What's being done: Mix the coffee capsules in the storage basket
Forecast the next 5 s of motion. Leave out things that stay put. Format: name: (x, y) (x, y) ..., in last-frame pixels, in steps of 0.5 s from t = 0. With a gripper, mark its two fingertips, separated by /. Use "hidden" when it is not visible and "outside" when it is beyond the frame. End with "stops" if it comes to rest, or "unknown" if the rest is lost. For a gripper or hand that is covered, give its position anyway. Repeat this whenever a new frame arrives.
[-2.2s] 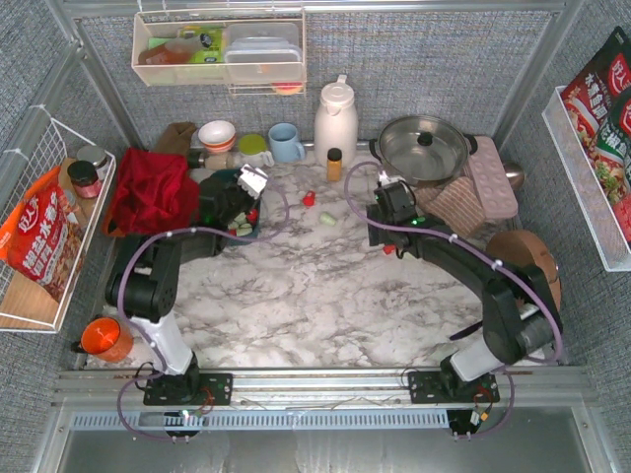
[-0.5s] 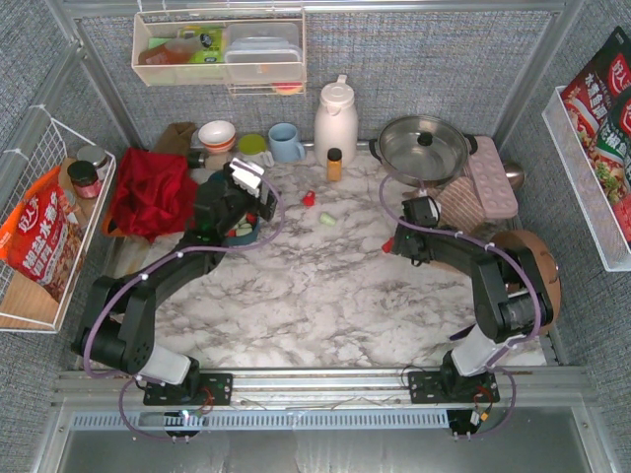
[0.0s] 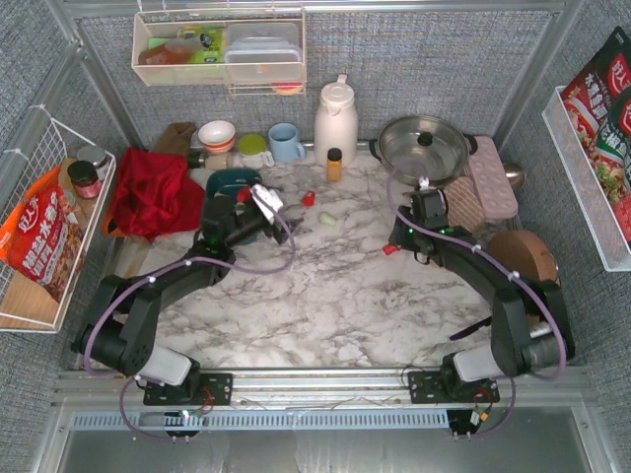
pale green coffee capsule: hidden hidden hidden (307, 229) (307, 227) hidden hidden (226, 187) stops
robot's left gripper: (284, 190)/(304, 218) (317, 213)/(328, 249) (320, 217)/(327, 242) (324, 224)/(328, 240) (316, 216)/(322, 232) (251, 173)/(262, 179) (228, 170)/(255, 172) (215, 166)/(246, 170) (224, 170)/(252, 169) (232, 174)/(260, 174) (290, 211)/(308, 237)
robot's right gripper: (391, 238)/(405, 241) (326, 233)/(337, 229) (308, 234)/(318, 229) (306, 233)/(318, 228) (321, 225)/(344, 218) (392, 212)/(427, 213) (376, 235)/(405, 237) (382, 241)/(400, 249) (386, 242)/(400, 249) (388, 242)/(399, 247) (358, 223)/(369, 225)

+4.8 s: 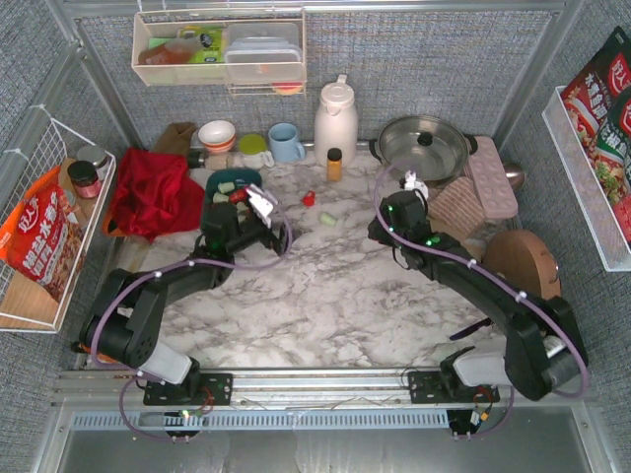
red coffee capsule: hidden hidden (317, 235) (314, 236) hidden (232, 208) stops
robot's left gripper: (280, 209)/(302, 231) (316, 217)/(328, 252) (319, 217)/(331, 254) (325, 231)/(329, 248) (292, 201)/(303, 218) (230, 175)/(246, 180) (220, 186)/(236, 184) (224, 180)/(244, 179) (233, 172)/(256, 177) stops
robot's right gripper: (371, 225)/(382, 228) (325, 227)/(336, 224) (309, 237)/(319, 233) (309, 239)/(319, 235) (324, 225)/(347, 219) (328, 208)/(344, 201) (321, 222)/(334, 213) (319, 226)/(327, 220) (321, 221)/(332, 210) (319, 216)/(327, 203) (319, 221)/(323, 214)

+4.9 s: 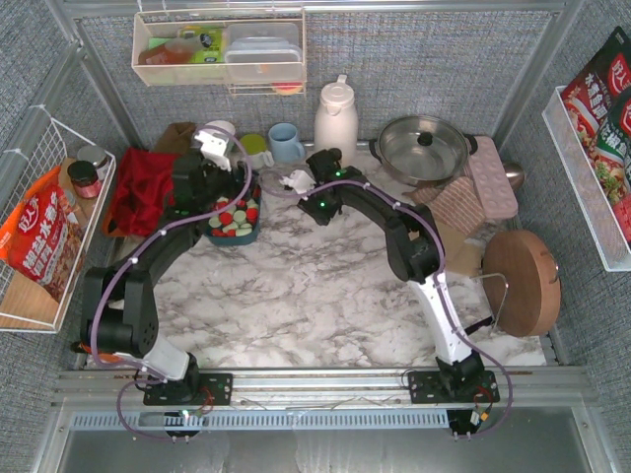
pale green coffee capsule: hidden hidden hidden hidden (297, 213) (294, 212) (267, 194) hidden hidden hidden hidden
robot's left gripper: (236, 170)/(260, 177) (258, 176)/(280, 189) (291, 202)/(307, 233) (301, 201)/(318, 236) (303, 208)/(311, 222) (300, 203)/(311, 221) (267, 184)/(281, 197) (236, 166)/(251, 173) (240, 181)/(254, 184) (227, 183)/(256, 188) (220, 179)/(251, 186)
robot's right gripper: (319, 222)/(324, 213) (313, 207)/(319, 202) (304, 206)/(310, 202) (292, 212)/(298, 210) (291, 217)/(297, 214) (305, 220)/(321, 214) (316, 217)/(337, 209) (299, 189)/(319, 181) (302, 188)/(320, 187) (302, 190)/(317, 190) (303, 196)/(316, 196)

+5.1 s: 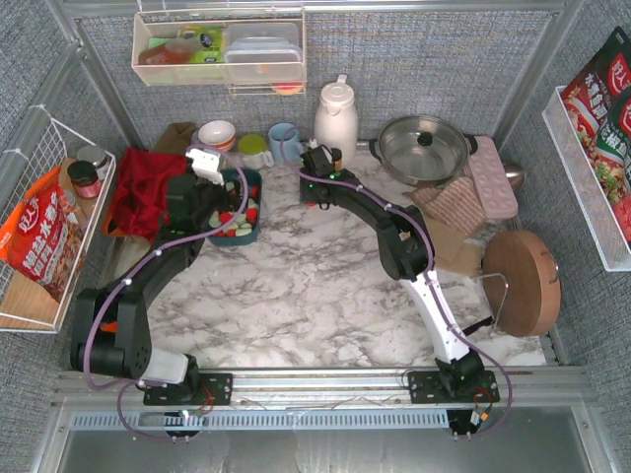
red coffee capsule: (311, 200) (321, 213) (325, 220) (331, 221) (329, 224) (332, 225) (334, 226) (317, 218) (294, 209) (285, 212) (284, 214)
robot's left gripper: (220, 179)/(251, 186) (216, 168)/(248, 176) (218, 169)/(249, 177) (219, 169)/(250, 178) (221, 170)/(252, 179) (221, 170)/(252, 179) (221, 170)/(252, 179) (263, 184)/(285, 208) (287, 200)/(301, 234) (285, 197)/(300, 232) (287, 203)/(297, 226)
robot's right gripper: (303, 197)/(316, 197) (316, 214)/(328, 213) (317, 211)/(335, 208) (326, 214)/(335, 212) (324, 214)/(338, 211) (327, 221)/(340, 220) (333, 222)/(339, 222) (310, 204)/(317, 204) (287, 203)/(293, 200) (280, 208)/(285, 205) (278, 212)/(284, 209)

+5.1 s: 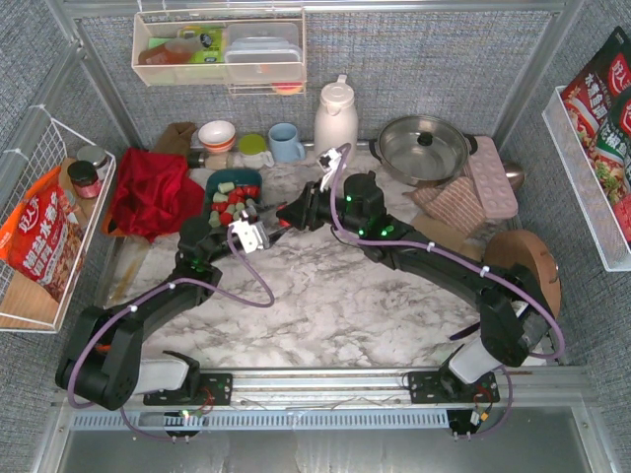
red coffee capsule: (284, 215) (284, 215) hidden (234, 199) stops
robot's left gripper: (288, 204)/(296, 224) (286, 203)/(295, 222) (242, 173)/(258, 181) (234, 172)/(249, 175) (230, 184)/(257, 188) (200, 183)/(234, 187) (165, 234)/(201, 228) (165, 252)/(200, 243) (167, 244)/(201, 236) (152, 249)/(184, 237) (155, 243)/(186, 231)
robot's right gripper: (278, 212)/(284, 209) (286, 211)/(299, 206) (324, 214)/(343, 205) (362, 230)/(391, 218) (369, 230)/(399, 218) (414, 242)/(449, 241) (429, 242)/(462, 249) (422, 239)/(456, 244) (415, 237)/(447, 238) stops

